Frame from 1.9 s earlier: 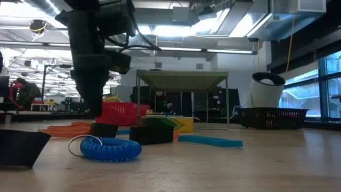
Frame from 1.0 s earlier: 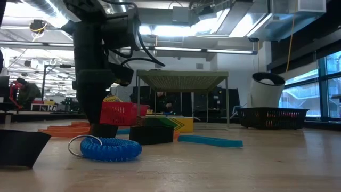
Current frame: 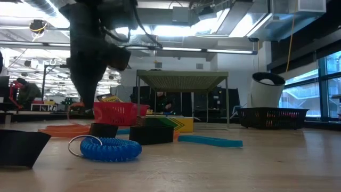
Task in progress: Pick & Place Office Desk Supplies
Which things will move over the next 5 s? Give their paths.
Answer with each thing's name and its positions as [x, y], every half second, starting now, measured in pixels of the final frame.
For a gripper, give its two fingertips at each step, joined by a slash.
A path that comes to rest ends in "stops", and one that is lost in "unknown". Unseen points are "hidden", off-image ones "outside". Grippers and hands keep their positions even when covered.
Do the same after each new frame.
orange rubber band: [78, 114] hidden hidden hidden hidden hidden hidden hidden hidden [278, 48] [270, 69]
robot's left gripper: [89, 108]/[89, 108] [120, 42]/[120, 42] outside outside outside outside outside outside outside [126, 35]/[128, 28] [137, 33]/[139, 24]
robot's right gripper: outside outside outside outside outside outside outside outside outside [272, 34]/[272, 34] [265, 67]/[265, 67]

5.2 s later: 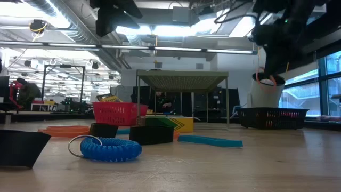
orange rubber band: [266, 80] [265, 93] [265, 105] [265, 109] [265, 108] [267, 103] [273, 106] [271, 105] [271, 110] [271, 115] [271, 117]
robot's left gripper: [139, 28]/[142, 19] [139, 26]/[142, 17] [139, 26]/[142, 17] [139, 26]/[142, 17] [139, 26]/[142, 16] [139, 26]/[142, 16] [139, 26]/[141, 16] [138, 25]/[141, 15] [137, 24]/[140, 13] [136, 23]/[138, 11] [134, 22]/[135, 11]
robot's right gripper: [265, 77]/[265, 77] [266, 92]/[266, 92] [263, 104]/[263, 104] [264, 108]/[264, 108] [262, 108]/[267, 109] [267, 98]/[273, 100] [270, 101]/[274, 102] [267, 99]/[271, 101] [267, 100]/[272, 103] [261, 97]/[266, 100] [258, 79]/[263, 84]

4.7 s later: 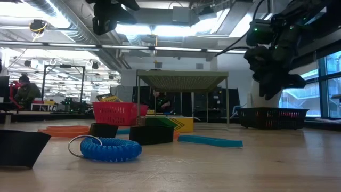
robot's left gripper: [136, 22]/[138, 11] [124, 34]/[125, 24] [122, 47]/[123, 40] [121, 66]/[122, 61] [122, 69]/[122, 66] [130, 74]/[129, 72] [139, 94]/[137, 93] [146, 107]/[145, 107] [154, 103]/[154, 102] [152, 112]/[152, 111] [153, 111]/[152, 111]
robot's right gripper: [261, 96]/[266, 99] [251, 51]/[254, 57] [241, 29]/[244, 36] [229, 59]/[237, 69] [207, 82]/[217, 96] [201, 91]/[209, 104] [199, 93]/[207, 105] [197, 97]/[206, 108] [191, 109]/[199, 122] [188, 111]/[196, 123] [189, 115]/[197, 126]

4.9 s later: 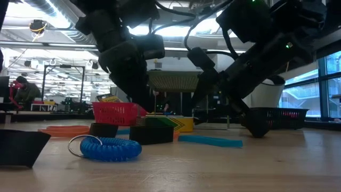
yellow and green crayon box: [166, 124] [165, 124] [162, 124] [159, 121] [158, 105] [151, 74] [145, 44] [129, 10] hidden hidden hidden
robot's left gripper: [153, 111]/[152, 111] [154, 111]/[153, 110] [153, 111]/[153, 110] [140, 115]/[137, 113] [143, 95]/[141, 90] [134, 84]/[132, 78] [120, 63]/[117, 55] [119, 25]/[116, 13] outside outside outside
robot's right gripper: [189, 114]/[197, 125] [189, 117]/[196, 126] [192, 121]/[193, 121] [189, 115]/[189, 115] [188, 86]/[188, 86] [187, 57]/[187, 57] [170, 18]/[170, 18] outside outside outside outside

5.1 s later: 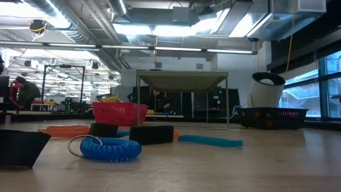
yellow and green crayon box: hidden hidden hidden hidden [112, 48] [120, 78] [122, 92] [120, 94] stops
robot's left gripper: outside outside outside [135, 1]/outside [113, 57]/[117, 53] [122, 80]/[126, 77] [122, 95]/[126, 92] [121, 98]/[125, 95] [118, 98]/[123, 96] [117, 96]/[125, 92] [113, 95]/[123, 89]

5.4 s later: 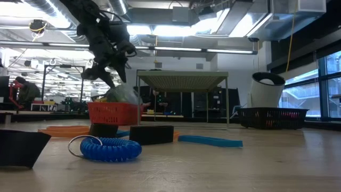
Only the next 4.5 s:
robot's left gripper: [114, 88]/[124, 81] [120, 56]/[126, 44] [103, 47]/[106, 32] [72, 87]/[76, 82] [71, 115]/[74, 116] [77, 125]/[81, 126] [66, 140]/[69, 144] [68, 141]/[68, 141] [98, 91]/[98, 91] outside

